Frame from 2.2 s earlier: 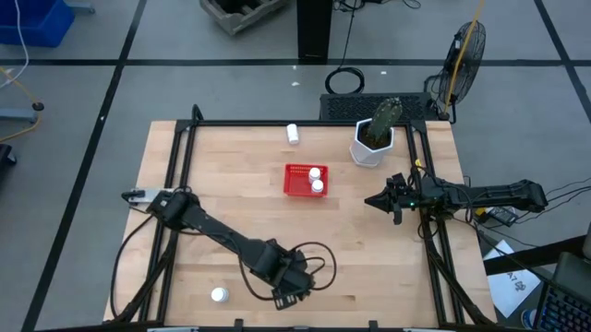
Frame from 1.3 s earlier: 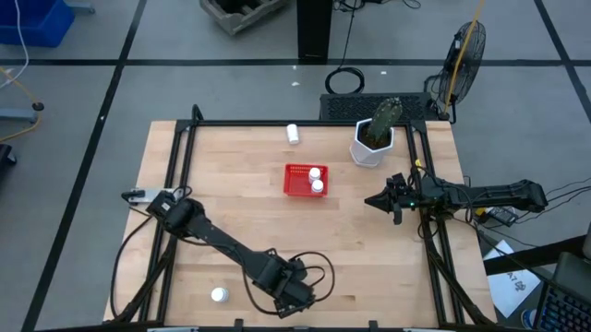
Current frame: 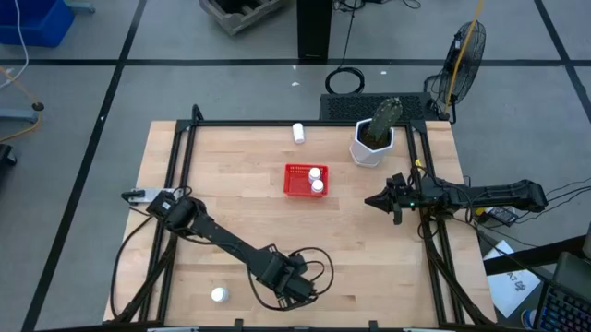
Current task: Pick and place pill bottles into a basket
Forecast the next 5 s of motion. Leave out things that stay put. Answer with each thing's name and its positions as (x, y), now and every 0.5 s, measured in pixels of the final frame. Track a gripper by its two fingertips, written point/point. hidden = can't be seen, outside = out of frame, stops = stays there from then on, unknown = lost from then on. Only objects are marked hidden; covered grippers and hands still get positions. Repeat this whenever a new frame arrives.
robot's left gripper: (278, 273)/(283, 284) (285, 259)/(290, 269) (291, 217)/(296, 227) (287, 172)/(293, 180) (292, 168)/(297, 176) (295, 169)/(299, 178) (292, 166)/(297, 175) (284, 164)/(291, 174) (244, 238)/(255, 251) (210, 299)/(231, 308) (202, 300)/(222, 304)

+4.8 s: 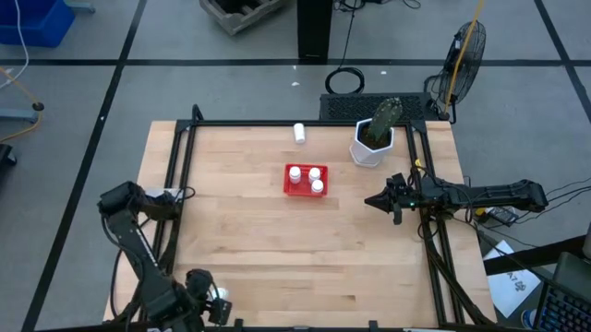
robot's left gripper: (199, 304)/(218, 309) (206, 299)/(227, 303) (210, 296)/(228, 298) (211, 297)/(223, 299) (219, 291)/(229, 293) (227, 282)/(239, 285) (234, 273)/(247, 277) (238, 273)/(247, 277) (260, 245)/(269, 249) (286, 196)/(294, 200) (285, 173)/(294, 176)

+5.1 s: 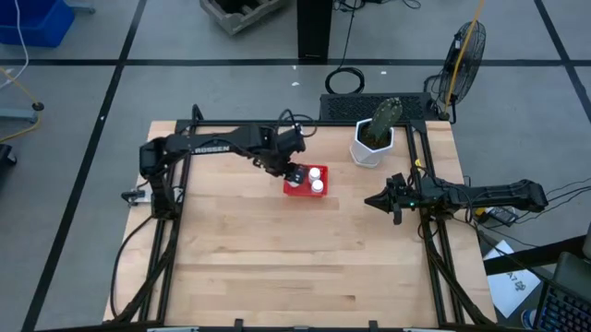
robot's left gripper: (286, 175)/(294, 178) (286, 182)/(294, 187) (286, 182)/(296, 189) (288, 181)/(299, 188) (279, 179)/(280, 179) (260, 176)/(260, 176) (236, 190)/(237, 190) (217, 183)/(217, 183) (214, 180)/(215, 180) stops
robot's right gripper: (364, 202)/(364, 202) (364, 202)/(364, 202) (364, 202)/(364, 202) (364, 202)/(364, 202) (364, 197)/(364, 197) (371, 182)/(371, 182) (334, 178)/(334, 177) (278, 167)/(282, 156) (276, 144)/(289, 133) (274, 128)/(287, 121) (275, 136)/(288, 131)

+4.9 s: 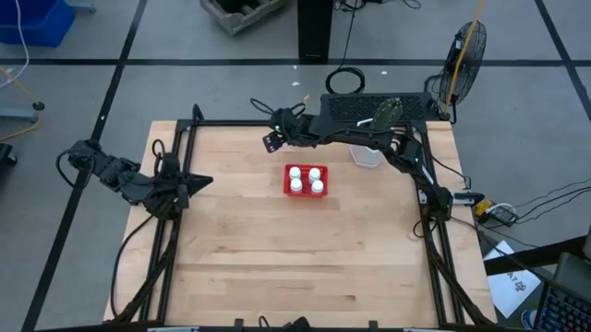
white pill bottle: hidden hidden hidden hidden (296, 134) (296, 134) (295, 134) (294, 134) (290, 133) (288, 132) (289, 154)
robot's right gripper: (274, 134)/(288, 129) (280, 140)/(293, 136) (282, 137)/(297, 134) (289, 138)/(304, 136) (290, 134)/(305, 133) (292, 134)/(306, 133) (293, 137)/(306, 134) (291, 141)/(301, 136) (292, 142)/(298, 138) (287, 136)/(293, 131) (291, 156)/(294, 148)

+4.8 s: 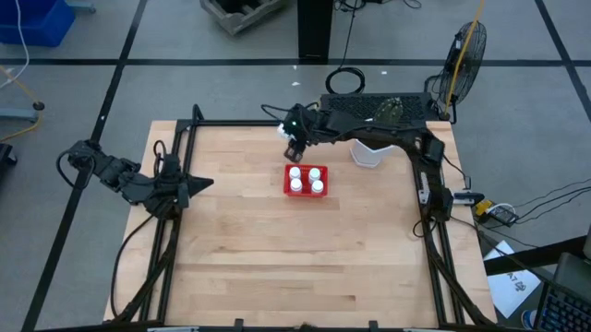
white pill bottle: (289, 133) (288, 186) (287, 204) (283, 209) (273, 198) (264, 186) (260, 182) stops
robot's left gripper: (214, 182)/(214, 182) (231, 183)/(235, 188) (268, 197)/(273, 201) (280, 210)/(283, 214) (281, 212)/(282, 214) (273, 200)/(272, 203) (261, 179)/(258, 183) stops
robot's right gripper: (290, 140)/(295, 133) (295, 188)/(294, 178) (294, 209)/(293, 199) (290, 215)/(289, 204) (290, 215)/(290, 204) (295, 206)/(296, 192) (281, 186)/(285, 172) (272, 193)/(276, 175) (274, 178)/(281, 162) (271, 183)/(274, 169) (271, 182)/(273, 169)

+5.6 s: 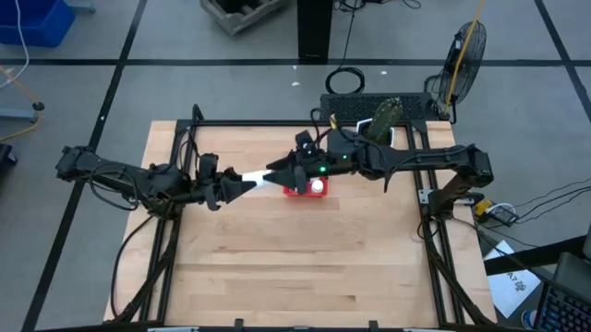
white pill bottle: (258, 179) (259, 180) (259, 183) (284, 179) (304, 176) (310, 178) (309, 183) (306, 180) (306, 185) stops
robot's left gripper: (258, 179)/(255, 182) (259, 180)/(256, 184) (259, 176)/(256, 181) (255, 176)/(250, 187) (252, 178)/(251, 188) (251, 185)/(254, 193) stops
robot's right gripper: (267, 172)/(269, 164) (266, 179)/(267, 172) (267, 181)/(267, 176) (281, 179)/(284, 173) (306, 174)/(310, 167) (310, 177)/(313, 169) (309, 183)/(310, 174) (306, 179)/(308, 171) (308, 183)/(309, 175) (305, 185)/(306, 172) (304, 191)/(304, 176)

